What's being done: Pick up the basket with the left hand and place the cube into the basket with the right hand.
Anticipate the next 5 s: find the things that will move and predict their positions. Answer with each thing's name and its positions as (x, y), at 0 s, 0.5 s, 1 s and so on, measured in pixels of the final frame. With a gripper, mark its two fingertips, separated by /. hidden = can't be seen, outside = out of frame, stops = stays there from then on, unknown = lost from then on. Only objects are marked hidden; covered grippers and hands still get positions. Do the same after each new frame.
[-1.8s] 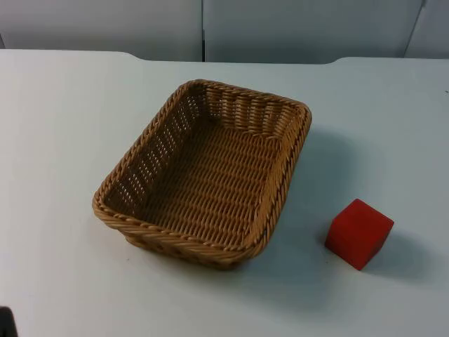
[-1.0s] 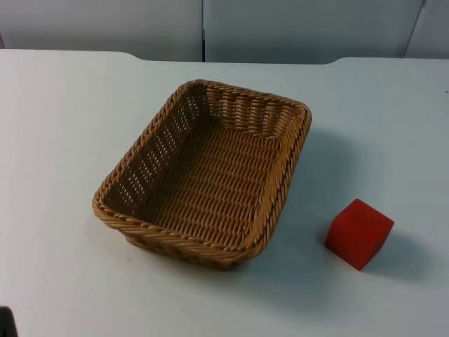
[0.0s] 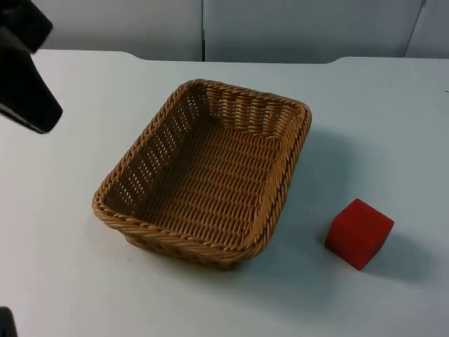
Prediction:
brown wicker basket: (205, 175) (205, 175) (205, 175) (236, 183) (185, 111) (172, 104) (169, 111) stops
robot's left gripper: (51, 120)/(51, 120) (78, 157)/(116, 157) (84, 200)/(119, 203) (137, 198)/(144, 197) (98, 132)/(104, 127) (79, 148)/(86, 144) stops

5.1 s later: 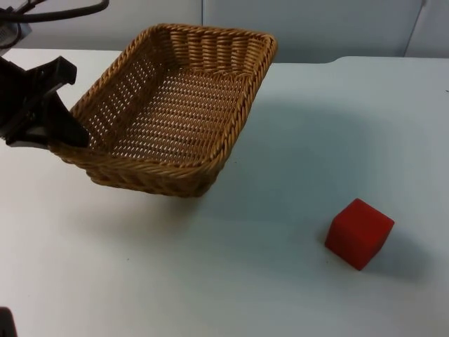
red cube: (359, 234) (359, 234) (359, 234) (359, 234) (351, 237) (349, 237) (343, 231) (333, 153) (308, 9) (244, 32) (181, 55)
robot's right gripper: outside (427, 217)/(447, 212) (376, 205)/(422, 192) (358, 227)/(403, 214) (324, 242)/(362, 218) (326, 246)/(363, 217) (324, 279)/(360, 251) (331, 214)/(353, 198) outside (186, 61)/(212, 50) (167, 74)/(192, 63)

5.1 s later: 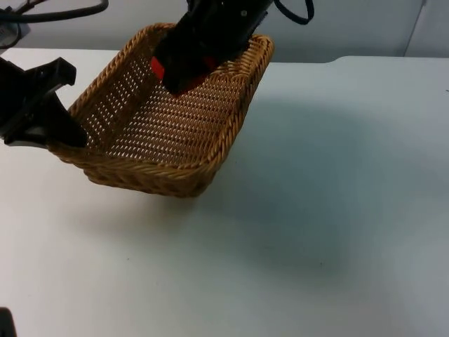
brown wicker basket: (167, 111) (165, 115) (165, 115) (165, 115) (165, 115) (164, 105) (180, 149) (181, 157) stops
red cube: (183, 65) (163, 102) (163, 102) (163, 102) (163, 102) (160, 93) (178, 136) (179, 145) stops
robot's left gripper: (77, 147)/(84, 143) (76, 148)/(83, 144) (76, 148)/(82, 144) (75, 148)/(82, 144) (75, 148)/(82, 144) (80, 132)/(87, 127) (90, 192)/(97, 189) (83, 207)/(114, 195) (86, 136)/(120, 123) outside outside
robot's right gripper: (172, 87)/(196, 75) (164, 96)/(206, 72) outside outside outside outside outside outside outside outside outside

